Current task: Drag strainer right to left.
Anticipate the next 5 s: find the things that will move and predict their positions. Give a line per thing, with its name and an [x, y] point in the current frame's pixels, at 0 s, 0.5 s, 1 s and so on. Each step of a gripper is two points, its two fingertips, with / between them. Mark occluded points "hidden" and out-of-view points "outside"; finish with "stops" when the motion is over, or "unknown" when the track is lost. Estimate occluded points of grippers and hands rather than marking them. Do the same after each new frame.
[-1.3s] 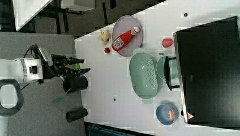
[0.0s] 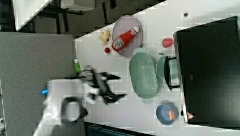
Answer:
green oval strainer: [144, 76] [144, 76] [144, 76] [140, 77] [134, 79] [126, 81] [118, 84] [112, 83] [106, 82] [102, 82] [101, 82]
black robot gripper: [120, 78]/[126, 95] [130, 75]/[134, 91] [139, 73]/[141, 88] [139, 74]/[140, 88] [131, 76]/[133, 90] [124, 78]/[126, 92] [117, 80]/[118, 93] [111, 78]/[112, 91] [106, 77]/[107, 89] [103, 76]/[104, 88] [101, 79]/[102, 91]

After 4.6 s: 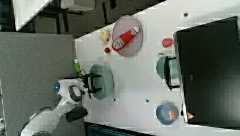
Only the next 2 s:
black robot gripper: [102, 76]/[103, 88] [101, 80]/[102, 92] [97, 79]/[100, 93] [88, 71]/[96, 89] [83, 67]/[94, 87]

